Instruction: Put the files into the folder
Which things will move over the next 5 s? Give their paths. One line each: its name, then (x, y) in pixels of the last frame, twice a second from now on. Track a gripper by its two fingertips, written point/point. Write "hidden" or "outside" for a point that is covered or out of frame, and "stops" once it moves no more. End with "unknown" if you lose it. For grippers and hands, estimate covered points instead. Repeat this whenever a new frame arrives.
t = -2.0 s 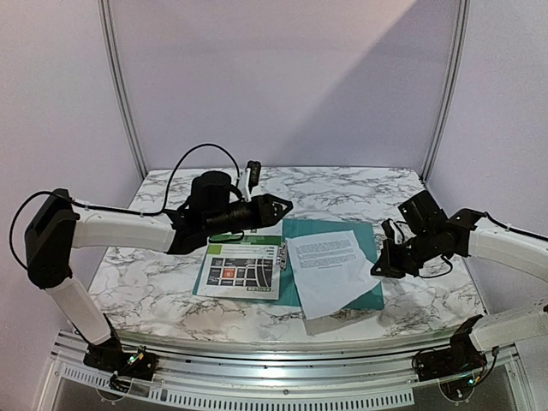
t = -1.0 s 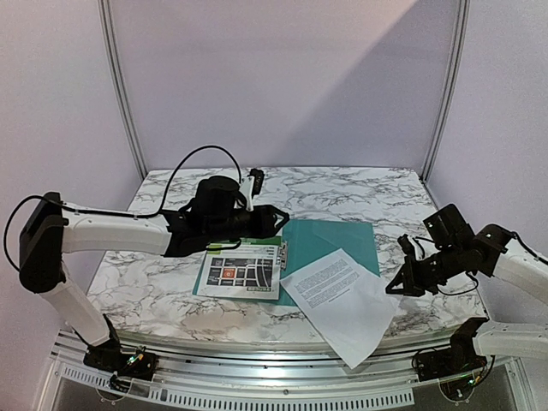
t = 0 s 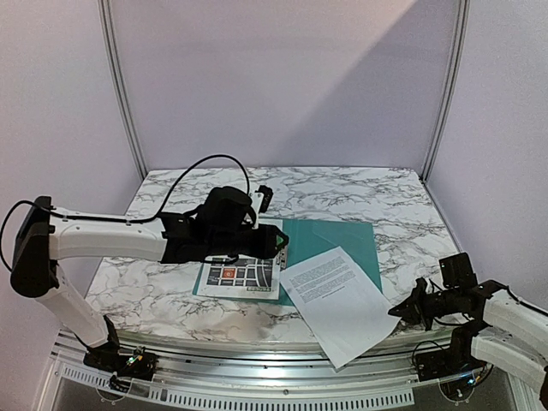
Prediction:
white printed paper sheets: (340, 304) (344, 300) (344, 299) (344, 299) (344, 299) (346, 298) (349, 297) (349, 296) (348, 294) (346, 297) (342, 304)
robot's left gripper: (275, 238)/(288, 240) (282, 266)/(302, 273) (285, 290)/(308, 298) (292, 307)/(313, 313) (301, 309)/(322, 312) (309, 309)/(328, 310) (316, 304)/(333, 305) (315, 303)/(331, 304) (321, 300)/(321, 300) (312, 301)/(312, 301) (300, 300)/(300, 300)
robot's right gripper: (390, 312)/(391, 313) (395, 307)/(395, 308) (395, 307)/(395, 307) (395, 305)/(395, 305) (395, 305)/(395, 305) (395, 304)/(395, 305) (395, 304)/(395, 305) (394, 304)/(395, 305) (394, 304)/(395, 304) (391, 299)/(395, 307) (387, 301)/(393, 312)

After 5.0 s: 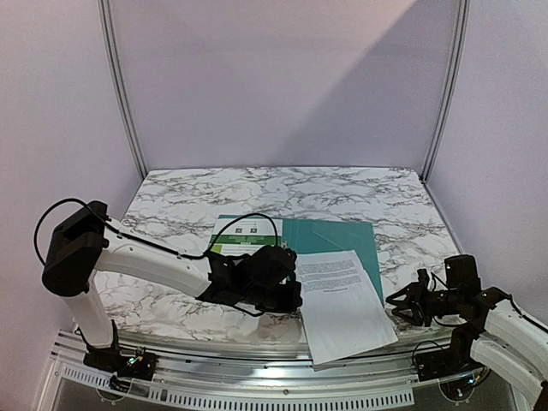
white printed paper sheets: (342, 305) (342, 294) (332, 285) (331, 283) (332, 283) (336, 285) (340, 285) (335, 279) (334, 274) (338, 270) (338, 266)
robot's left gripper: (300, 300)/(300, 300) (303, 283)/(304, 283) (295, 271)/(295, 271) (297, 260)/(298, 260) (299, 261)/(305, 259) (304, 271)/(312, 268) (312, 272)/(316, 271) (312, 266)/(312, 266) (300, 262)/(300, 262) (310, 257)/(310, 257) (313, 251)/(313, 251)
robot's right gripper: (388, 301)/(394, 312) (385, 301)/(391, 311) (383, 297)/(387, 306) (382, 292)/(386, 300) (380, 287)/(384, 295) stops

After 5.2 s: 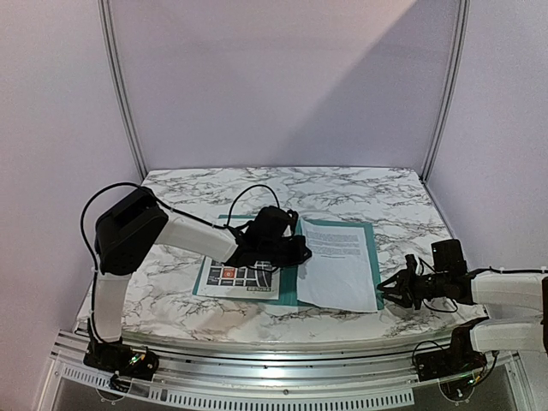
green and white map flyer: (244, 259) (245, 258) (246, 256) (248, 253) (253, 247) stops
robot's left gripper: (309, 253)/(310, 253) (312, 257)/(312, 257) (312, 253)/(312, 253) (312, 246)/(313, 246) (321, 245)/(322, 245) (321, 244)/(321, 244) (314, 240)/(324, 240) (291, 215)/(319, 219) (230, 217)/(263, 222) (220, 222)/(251, 226) (252, 237)/(281, 253)
robot's right gripper: (379, 287)/(383, 294) (379, 287)/(383, 294) (378, 286)/(382, 293) (378, 286)/(382, 293) (377, 285)/(381, 292) (377, 285)/(381, 292) (378, 284)/(382, 292) (378, 271)/(383, 278) (373, 238)/(379, 244) (348, 204)/(354, 209) (345, 215)/(352, 218)

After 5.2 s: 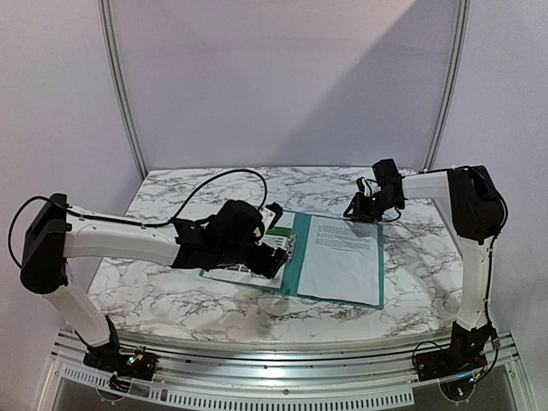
white printed paper sheets: (342, 259) (334, 272) (325, 286) (324, 287) (324, 287) (327, 288) (333, 291) (337, 292) (338, 288) (338, 282) (335, 272)
teal folder: (299, 255) (294, 263) (288, 271) (287, 271) (287, 271) (289, 273) (293, 277) (296, 278) (296, 276) (296, 272) (294, 268)
green and white map flyer: (253, 247) (248, 249) (244, 252) (243, 252) (244, 252) (245, 255) (248, 259) (250, 262) stops
robot's left gripper: (258, 241)/(287, 258) (259, 237)/(287, 255) (265, 206)/(293, 218) (265, 232)/(288, 243) (267, 255)/(285, 264) (270, 264)/(289, 270) (274, 269)/(294, 272) (277, 272)/(297, 275) (278, 273)/(297, 276) (279, 274)/(298, 277) (281, 278)/(300, 282)
robot's right gripper: (345, 216)/(352, 219) (344, 225)/(351, 228) (347, 238)/(354, 241) (365, 242)/(383, 246) (367, 285)/(384, 298) (359, 312)/(374, 324) (353, 333)/(370, 343) (351, 333)/(366, 344) (351, 320)/(365, 329) (348, 299)/(366, 306) (339, 276)/(362, 280)

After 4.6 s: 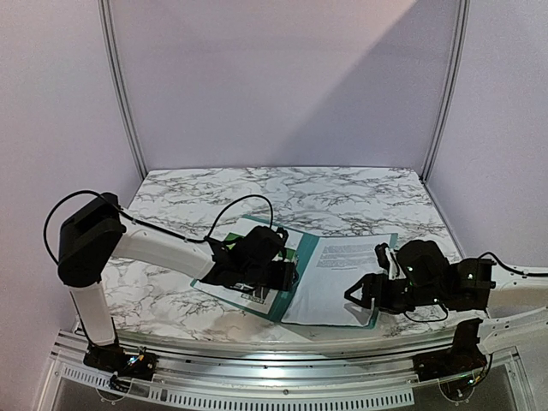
white printed paper sheets: (338, 280) (333, 270) (321, 261) (303, 255) (289, 252) hidden hidden hidden hidden hidden hidden
teal folder: (296, 271) (293, 267) (286, 262) (277, 259) (268, 257) (261, 254) (255, 255) (255, 263) (254, 266) (256, 266) (264, 267)
robot's left gripper: (279, 275)/(298, 278) (281, 278)/(299, 282) (281, 278)/(299, 281) (276, 270)/(293, 273) (239, 249)/(257, 250) (204, 239)/(223, 237) (177, 233)/(203, 229) (190, 223)/(217, 222) (203, 235)/(235, 235) (205, 257)/(233, 253) (221, 254)/(245, 248)
robot's right gripper: (346, 295)/(365, 300) (337, 271)/(360, 274) (318, 257)/(344, 258) (296, 241)/(323, 243) (270, 226)/(297, 228) (238, 217)/(264, 220) (245, 212)/(268, 218) (262, 220)/(286, 222) (299, 246)/(325, 247) (297, 254)/(322, 257) (302, 253)/(327, 256)

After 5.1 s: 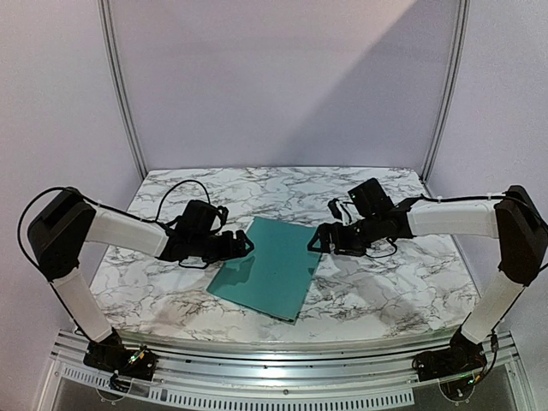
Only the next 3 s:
teal folder: (268, 268) (300, 275) (313, 277) stops
robot's left gripper: (229, 253)/(253, 248) (267, 259)/(290, 254) (262, 223)/(287, 222) (188, 184)/(221, 182) (138, 190)/(176, 184) (115, 184)/(157, 186) (115, 198)/(152, 201)
robot's right gripper: (309, 247)/(335, 251) (335, 226)/(362, 231) (346, 213)/(374, 217) (355, 204)/(382, 207) (367, 202)/(395, 206) (373, 202)/(403, 205) (377, 203)/(405, 208)

